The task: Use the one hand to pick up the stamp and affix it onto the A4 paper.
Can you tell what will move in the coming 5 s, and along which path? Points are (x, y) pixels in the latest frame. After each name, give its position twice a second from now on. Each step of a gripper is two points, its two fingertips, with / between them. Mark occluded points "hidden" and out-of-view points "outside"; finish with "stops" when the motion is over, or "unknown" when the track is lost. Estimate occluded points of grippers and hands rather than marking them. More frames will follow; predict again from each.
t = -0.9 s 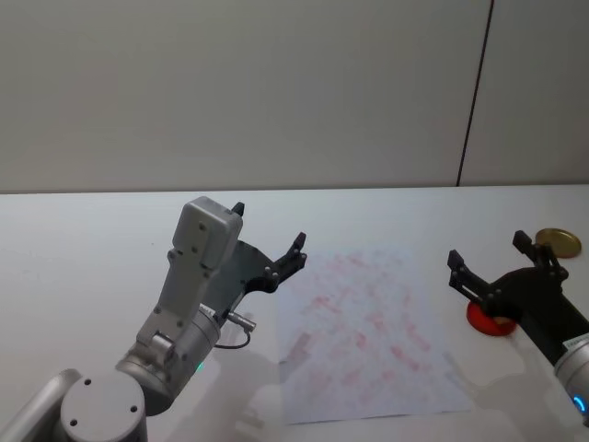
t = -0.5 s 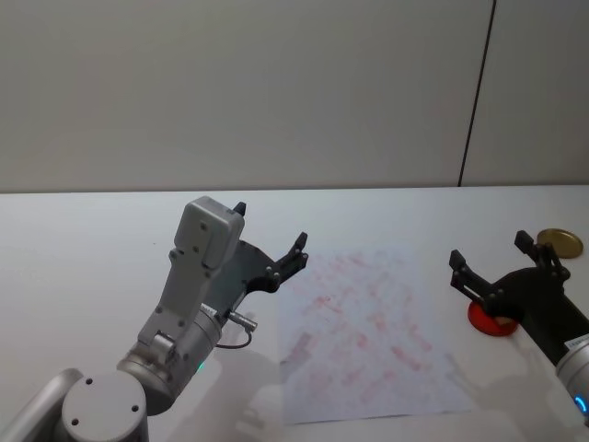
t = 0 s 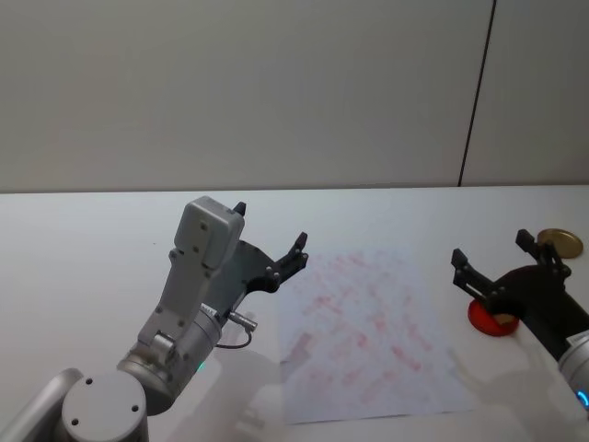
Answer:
wooden stamp: (499, 302) (499, 302) (499, 302) (499, 302) (488, 293) (477, 285) (466, 276) (427, 298) (407, 333) (398, 363) (398, 374)
robot's right gripper: (447, 266)/(505, 247) (458, 281)/(511, 261) (464, 303)/(514, 284) (469, 315)/(515, 298) (480, 319)/(504, 311) (486, 313)/(497, 309) (455, 297)/(466, 291) (417, 317)/(427, 310) (398, 359)/(407, 351) (396, 387)/(404, 378) (396, 401)/(403, 391)

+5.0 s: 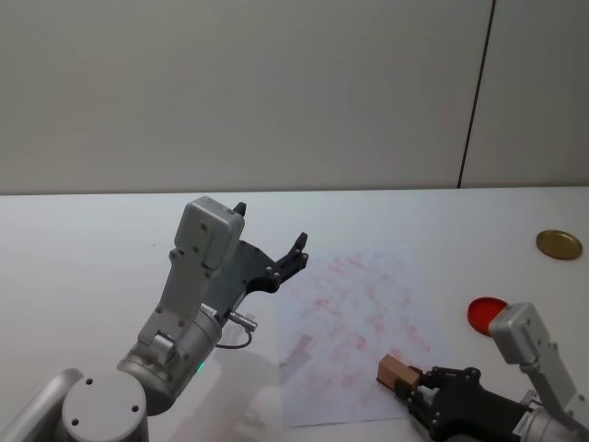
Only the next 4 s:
wooden stamp: (398, 374) (397, 374) (421, 298) (457, 285) (493, 271) (500, 279) (498, 293) stops
robot's right gripper: (396, 401)/(403, 391) (395, 391)/(403, 382) (419, 314)/(429, 307) (470, 281)/(481, 275) (493, 287)/(504, 282) (489, 302)/(500, 297) (488, 315)/(499, 310) (480, 320)/(504, 309) (468, 299)/(514, 279)

